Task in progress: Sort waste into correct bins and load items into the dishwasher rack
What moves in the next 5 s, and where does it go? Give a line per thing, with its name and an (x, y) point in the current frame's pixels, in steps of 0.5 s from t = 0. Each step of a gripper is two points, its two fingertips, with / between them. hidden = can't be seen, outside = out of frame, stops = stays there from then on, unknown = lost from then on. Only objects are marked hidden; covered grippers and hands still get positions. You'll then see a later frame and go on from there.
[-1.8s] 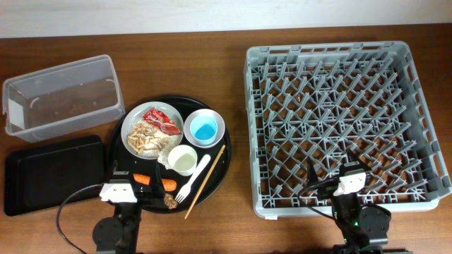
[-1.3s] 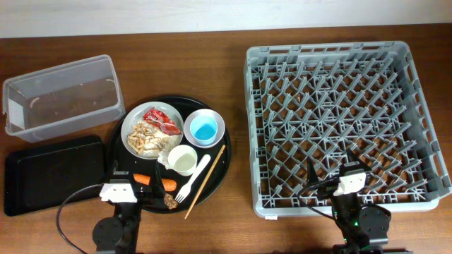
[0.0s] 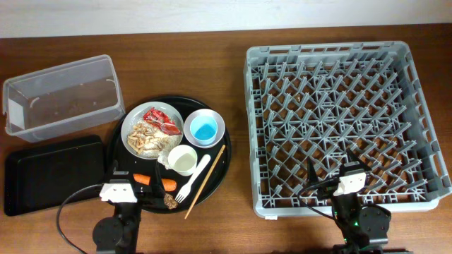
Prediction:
white paper cup: (182, 160) (182, 160) (182, 160) (182, 160) (183, 161) (184, 162) (186, 163) (179, 153) (230, 147) (266, 143) (278, 145)
robot's left gripper: (117, 161)/(154, 161) (117, 161)/(154, 161) (114, 161)/(152, 159) (114, 170)/(152, 167) (112, 158)/(151, 154) (120, 157)/(156, 152) (161, 162)/(180, 160) (166, 156)/(166, 156) (219, 127)/(219, 127) (256, 137)/(256, 137) (267, 138)/(267, 138)
robot's right gripper: (310, 158)/(346, 150) (310, 158)/(346, 150) (310, 157)/(347, 149) (315, 159)/(353, 153) (318, 153)/(356, 150) (314, 155)/(350, 152) (314, 155)/(350, 152) (316, 154)/(353, 152) (292, 152)/(317, 136) (283, 164)/(288, 134) (284, 165)/(286, 131)

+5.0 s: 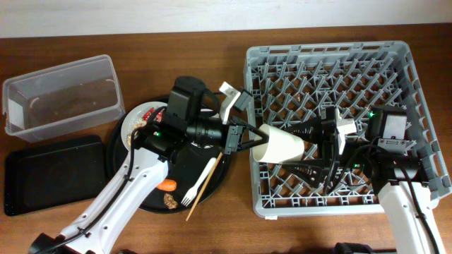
white paper cup: (278, 145) (278, 139) (277, 139) (278, 138) (278, 137) (286, 126) (330, 116) (385, 142) (395, 161) (390, 164) (390, 164)
robot's left gripper: (267, 138)/(267, 138) (267, 136)/(269, 137) (263, 134)/(267, 136) (266, 133)/(266, 133) (265, 133)/(267, 134) (229, 131)/(237, 131) (155, 138)/(166, 135) (153, 138)/(164, 135) (152, 139)/(165, 135) (154, 123)/(171, 118) (184, 129)/(195, 128)
robot's right gripper: (284, 165)/(286, 131) (285, 159)/(286, 137) (285, 157)/(286, 139) (285, 156)/(287, 132) (286, 152)/(287, 132) (287, 137)/(293, 124) (334, 120)/(353, 122) (394, 145)/(414, 153) (384, 148)/(419, 168) (352, 124)/(384, 137) (338, 124)/(369, 134)

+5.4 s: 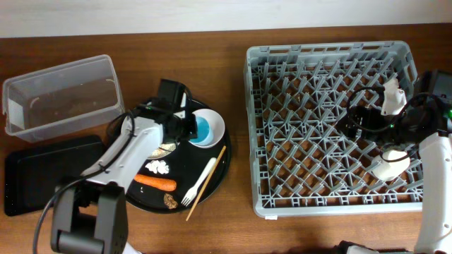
blue cup: (199, 130) (233, 117) (245, 121) (251, 128) (268, 111) (320, 119) (371, 126) (391, 129) (389, 128) stops
robot's left gripper: (188, 132)/(188, 132) (225, 107)/(225, 107) (243, 122)/(243, 122) (247, 125)/(247, 125) (219, 128)/(223, 127) (176, 135)/(181, 134) (175, 135)/(180, 134) (174, 136)/(180, 134) (172, 132)/(182, 130) (151, 144)/(162, 141) (125, 151)/(138, 145)
robot's right gripper: (338, 125)/(370, 134) (300, 128)/(320, 117) (261, 150)/(268, 118) (254, 147)/(256, 126) (277, 125)/(287, 114) (371, 118)/(388, 126) (389, 128)/(406, 138) (373, 110)/(401, 129) (339, 108)/(371, 117) (231, 119)/(260, 100) (210, 127)/(233, 117)

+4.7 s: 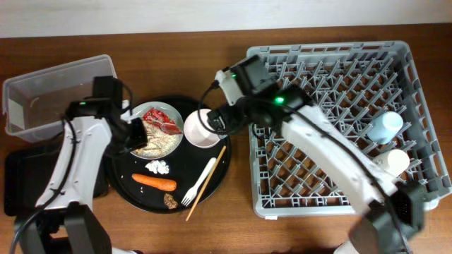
pale pink bowl: (204, 128) (204, 130) (205, 131) (205, 131) (205, 131) (215, 128) (320, 87) (375, 74) (369, 70) hidden hidden
robot's right gripper: (210, 123)/(238, 105) (212, 132)/(230, 125) (226, 123)/(227, 123) (237, 94)/(254, 89) (213, 126)/(229, 120) (229, 129)/(229, 129) (362, 72)/(362, 72) (414, 84)/(414, 84) (378, 82)/(378, 82) (331, 105)/(346, 105) (318, 85)/(355, 92)

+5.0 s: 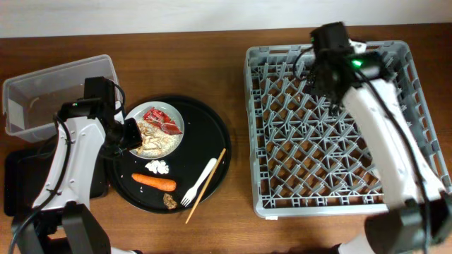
wooden chopstick: (206, 186) (206, 186) (206, 186) (206, 186) (201, 185) (201, 184) (217, 176) (242, 163) (268, 151) stops
robot's right gripper: (318, 85)/(355, 92) (238, 137)/(273, 132) (188, 181)/(221, 176) (191, 185)/(217, 182) (195, 182)/(208, 182) (201, 180)/(205, 180) (215, 173)/(215, 173) (264, 127)/(265, 127) (261, 141)/(270, 140) (201, 153)/(217, 151) (191, 183)/(207, 183)

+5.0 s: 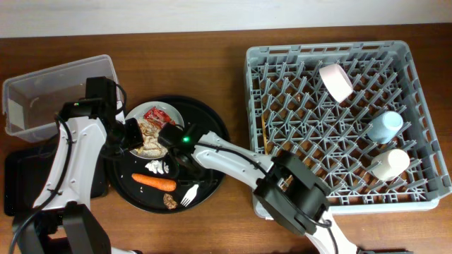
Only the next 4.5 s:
white plastic fork: (198, 182) (201, 174) (232, 151) (265, 141) (263, 148) (261, 151) stops
red wrapper: (162, 121) (159, 121) (157, 122) (156, 122) (156, 122) (156, 122) hidden hidden hidden (73, 64)
brown food scrap: (170, 201) (174, 201) (179, 199) stops
robot's left gripper: (126, 150)/(139, 145) (126, 150)/(139, 145) (126, 150)/(139, 145) (126, 150)/(139, 145) (124, 151)/(141, 144) (138, 143)/(155, 136) (160, 144)/(175, 133) (167, 139)/(174, 132) (170, 138)/(170, 138) (111, 99)/(111, 99)
robot's right gripper: (191, 183)/(207, 183) (198, 183)/(201, 183) (225, 151)/(225, 151) (269, 140)/(270, 140) (263, 151)/(276, 148) (268, 133)/(291, 129) (322, 126)/(348, 128) stops

